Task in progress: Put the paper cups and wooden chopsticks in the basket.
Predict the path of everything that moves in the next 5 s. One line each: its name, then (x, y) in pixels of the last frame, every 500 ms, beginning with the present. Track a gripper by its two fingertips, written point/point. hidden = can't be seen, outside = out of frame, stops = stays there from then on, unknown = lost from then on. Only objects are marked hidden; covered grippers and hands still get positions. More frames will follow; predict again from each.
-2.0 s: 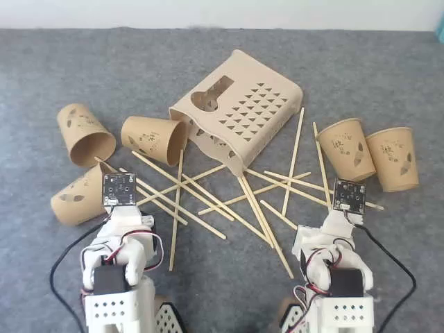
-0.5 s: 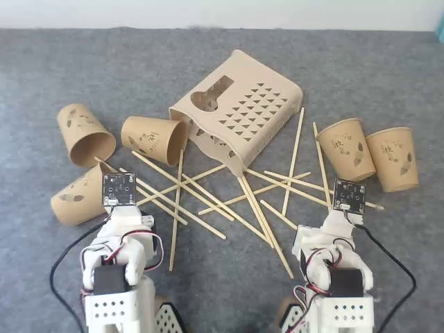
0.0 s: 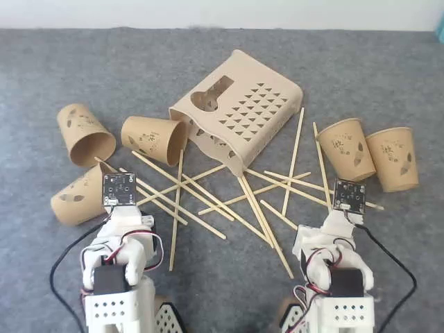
beige plastic basket: (238, 111) (238, 111) (238, 111) (238, 111) (238, 111) (238, 109) (223, 99) (207, 96) (221, 109) (235, 101) (248, 92)
wooden chopstick: (183, 185) (183, 185) (183, 185) (183, 185) (183, 185) (183, 185) (183, 185) (180, 189) (175, 197) stops
wooden chopstick: (173, 203) (173, 203) (173, 203) (173, 203) (173, 203) (173, 203) (173, 203) (171, 207) (167, 214) stops
wooden chopstick: (170, 189) (170, 189) (170, 189) (170, 189) (170, 189) (170, 189) (171, 189) (167, 191) (157, 198) stops
wooden chopstick: (248, 197) (248, 197) (248, 197) (248, 197) (248, 197) (248, 197) (248, 197) (248, 201) (248, 208) stops
wooden chopstick: (265, 221) (265, 221) (265, 221) (265, 221) (265, 221) (265, 221) (265, 221) (268, 223) (273, 225) stops
wooden chopstick: (298, 191) (298, 191) (298, 191) (298, 191) (298, 191) (298, 191) (298, 191) (297, 195) (297, 203) stops
left gripper: (129, 223)/(139, 223) (128, 200)/(141, 198) (132, 172)/(152, 169) (167, 161)/(203, 152) (207, 151)/(246, 134) (218, 143)/(246, 129) (215, 133)/(227, 126) (208, 116)/(216, 111) (219, 94)/(230, 88) (222, 81)/(245, 65) (224, 68)/(261, 42)
right gripper: (322, 233)/(330, 236) (323, 195)/(333, 196) (321, 194)/(333, 194) (324, 189)/(344, 189) (335, 197)/(361, 199) (333, 185)/(360, 187) stops

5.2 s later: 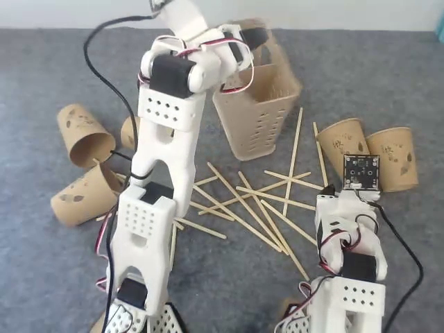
beige plastic basket: (253, 89) (248, 91) (248, 91) (248, 91) (237, 87) (220, 82) (213, 85) (221, 97) (240, 102) (255, 103) (255, 103)
left gripper: (225, 62)/(267, 33) (214, 98)/(259, 101) (224, 121)/(271, 143) (234, 108)/(274, 132) (237, 95)/(260, 111) (239, 90)/(248, 91) (238, 91)/(246, 89) (241, 101)/(250, 102) (246, 90)/(278, 89) (234, 74)/(288, 70) (158, 77)/(210, 71)
right gripper: (332, 185)/(358, 187) (332, 185)/(358, 187) (332, 185)/(358, 187) (332, 185)/(358, 187) (332, 185)/(358, 187) (332, 185)/(358, 187) (332, 185)/(358, 187) (332, 185)/(358, 187) (332, 185)/(358, 187) (334, 184)/(360, 187) (347, 175)/(372, 179)

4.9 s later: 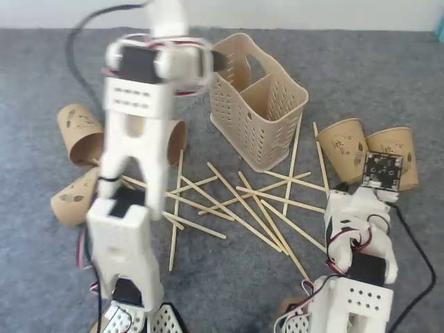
beige plastic basket: (255, 103) (255, 103) (255, 103) (255, 103) (253, 99) (251, 96) (248, 96) (244, 102) (246, 94) stops
left gripper: (175, 66)/(226, 61) (90, 123)/(143, 111) (104, 186)/(149, 176) (114, 194)/(155, 186) (114, 194)/(154, 185) (114, 193)/(154, 184) (116, 192)/(155, 183) (121, 191)/(158, 183) stops
right gripper: (344, 182)/(369, 187) (361, 143)/(384, 146) (325, 108)/(355, 114) (295, 96)/(321, 105) (298, 94)/(317, 100) (301, 91)/(313, 94) (300, 91)/(309, 91) (295, 94)/(305, 90) (294, 79)/(321, 76) (296, 84)/(320, 87) (295, 90)/(306, 92)

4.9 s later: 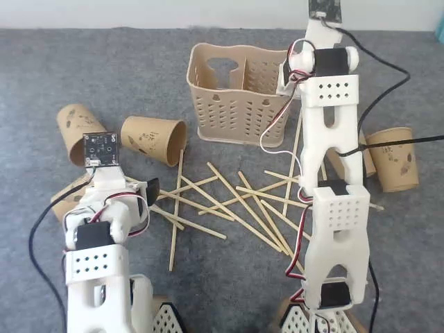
beige plastic basket: (244, 95) (245, 101) (248, 117) (252, 119) (255, 119) (255, 119) (254, 118) (252, 116) (250, 114) stops
left gripper: (121, 189)/(159, 180) (121, 189)/(159, 180) (121, 190)/(160, 182) (121, 190)/(160, 182) (121, 190)/(160, 182) (121, 190)/(160, 182) (121, 190)/(160, 182) (121, 190)/(159, 181) (121, 189)/(159, 180) (119, 189)/(156, 179) (104, 189)/(142, 177)
right gripper: (294, 89)/(307, 91) (296, 96)/(305, 96) (300, 99)/(308, 98) (301, 108)/(312, 106) (326, 101)/(351, 102) (333, 123)/(359, 127) (311, 103)/(337, 106) (306, 97)/(327, 101) (301, 91)/(317, 96) (300, 90)/(313, 95) (313, 109)/(333, 112)

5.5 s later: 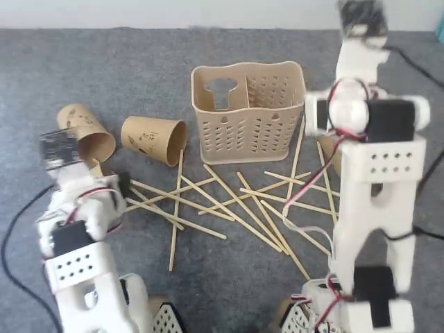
brown paper cup: (87, 196) (87, 196) (87, 196) (83, 198) (83, 198) (81, 198) (72, 198) (71, 196) (91, 177) (156, 117) (208, 72)
left gripper: (90, 189)/(128, 175) (80, 185)/(118, 169) (85, 193)/(111, 179) (83, 191)/(104, 180) (79, 183)/(109, 168) (78, 194)/(104, 182) (73, 198)/(81, 194) (62, 197)/(69, 194) (66, 171)/(75, 167) (126, 119)/(136, 114) (171, 70)/(180, 66)
right gripper: (326, 128)/(352, 130) (316, 187)/(340, 183) (307, 208)/(329, 203) (305, 215)/(325, 211) (314, 216)/(330, 214) (316, 216)/(332, 214) (317, 216)/(332, 214) (319, 216)/(333, 215) (327, 216)/(340, 216) (337, 214)/(349, 216) (362, 209)/(374, 213)

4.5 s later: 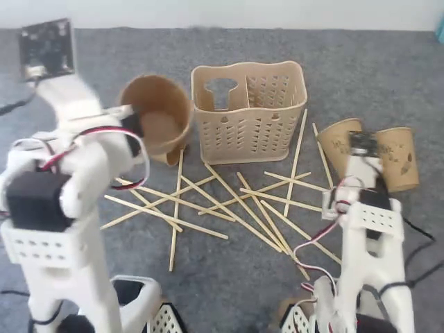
brown paper cup: (156, 117) (208, 72) (249, 66) (274, 71) (272, 89) (272, 93) stops
brown paper cup: (393, 159) (393, 159) (393, 159) (393, 159) (393, 159) (393, 159) (393, 159) (393, 159) (393, 159) (396, 168) (397, 172)
left gripper: (126, 119)/(136, 114) (171, 70)/(180, 66) (219, 63)/(228, 61) (242, 61)/(255, 58) (223, 59)/(248, 52) (146, 59)/(186, 45) (119, 127)/(158, 116) (120, 168)/(155, 159) (125, 175)/(158, 165) stops
right gripper: (337, 214)/(349, 216) (362, 209)/(374, 213) (363, 202)/(374, 206) (364, 198)/(375, 201) (364, 198)/(375, 201) (384, 189)/(400, 196) (414, 150)/(435, 160) (416, 117)/(438, 127) (400, 121)/(423, 128) (403, 137)/(420, 143) (413, 140)/(430, 148)

